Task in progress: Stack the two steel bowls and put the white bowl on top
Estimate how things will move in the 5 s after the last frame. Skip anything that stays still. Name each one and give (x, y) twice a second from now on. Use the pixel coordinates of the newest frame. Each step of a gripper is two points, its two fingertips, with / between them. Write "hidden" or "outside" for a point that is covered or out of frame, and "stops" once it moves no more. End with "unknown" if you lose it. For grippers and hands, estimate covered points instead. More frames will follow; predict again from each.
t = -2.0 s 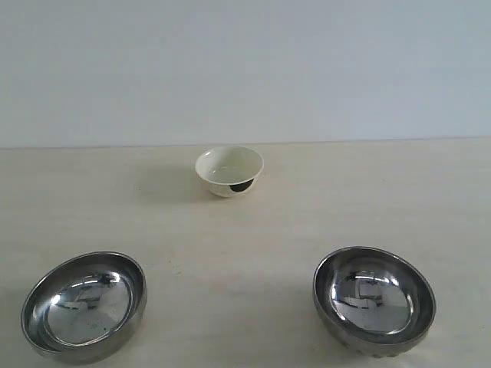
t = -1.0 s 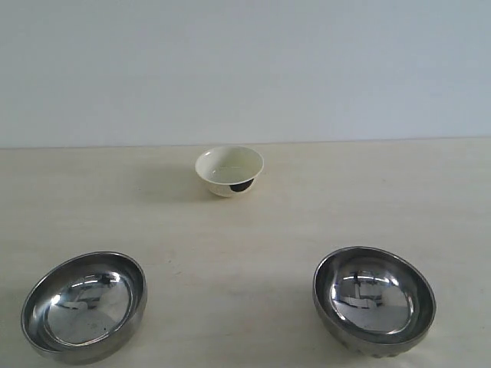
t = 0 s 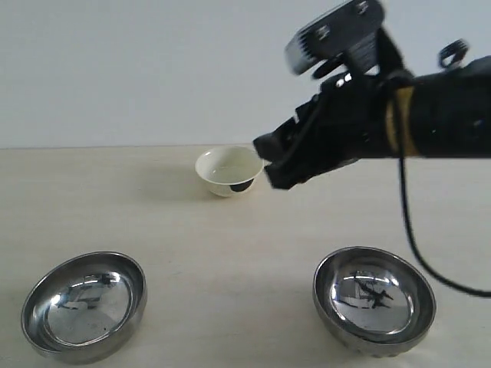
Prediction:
smooth steel bowl: (84, 307) (84, 307) (84, 307) (86, 310) (106, 311) (164, 261) (222, 212) (239, 233) (236, 235) stops
robot's right gripper: (256, 146)/(294, 117) (122, 255)/(164, 222) (115, 283)/(153, 253) (114, 297)/(150, 271) (124, 273)/(125, 272) (176, 166)/(177, 165) (251, 186)/(252, 186) (271, 220)/(272, 219) (251, 216)/(279, 208) (253, 121)/(286, 116) (412, 211)/(449, 206)

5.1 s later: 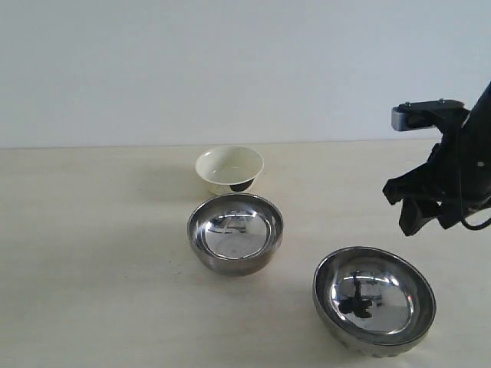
steel bowl with dimpled base: (374, 301) (374, 301) (376, 291) (329, 256) (282, 221) (243, 197) (240, 210) (238, 215) (238, 219) (238, 223) (238, 225)
robot's right gripper: (403, 229)/(437, 223) (392, 273)/(420, 263) (404, 282)/(405, 281) (406, 237)/(406, 237) (344, 167)/(344, 167) (270, 188)/(270, 187) (271, 195)/(271, 195) (263, 198)/(268, 197) (244, 179)/(268, 172) (227, 177)/(227, 177) (227, 162)/(227, 162)

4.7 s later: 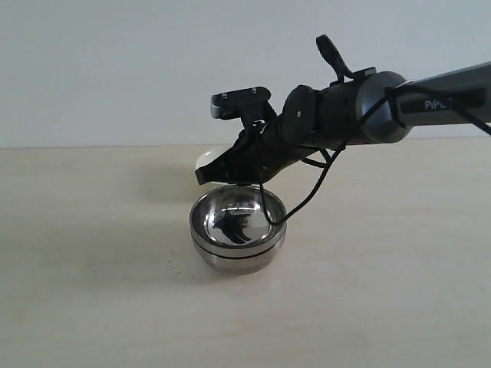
white ceramic bowl: (229, 171) (229, 171) (229, 171) (229, 171) (232, 169) (223, 126) (236, 161) (246, 199) (242, 215) stops
robot's right gripper: (227, 177)/(227, 177) (223, 133)/(243, 128) (256, 142)/(288, 141) (247, 170)/(270, 170) (256, 161)/(256, 161) (251, 110)/(251, 110) (263, 138)/(263, 138) (274, 177)/(274, 177) (268, 187)/(275, 187) (261, 172)/(279, 170) (280, 197)/(280, 197)

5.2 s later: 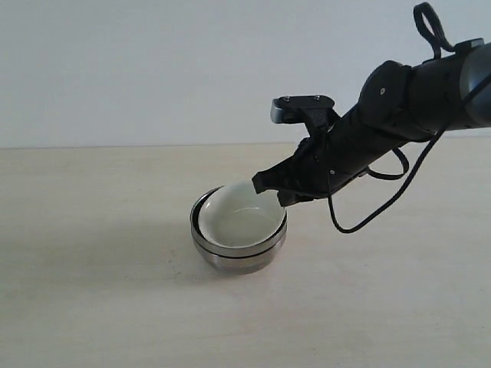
robot's right gripper: (281, 200)/(281, 200) (273, 190)/(273, 189) (212, 175)/(212, 175) (215, 192)/(215, 192) (216, 187)/(216, 187) (217, 181)/(217, 181) (219, 187)/(219, 187) (211, 176)/(211, 176) (223, 228)/(224, 228) (235, 239)/(236, 239) (236, 244)/(236, 244)

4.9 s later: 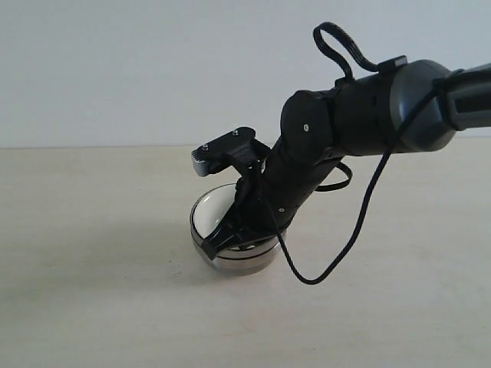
robot's right gripper: (236, 244)/(236, 244) (233, 178)/(233, 178) (361, 80)/(361, 80) outside outside outside outside outside outside outside outside

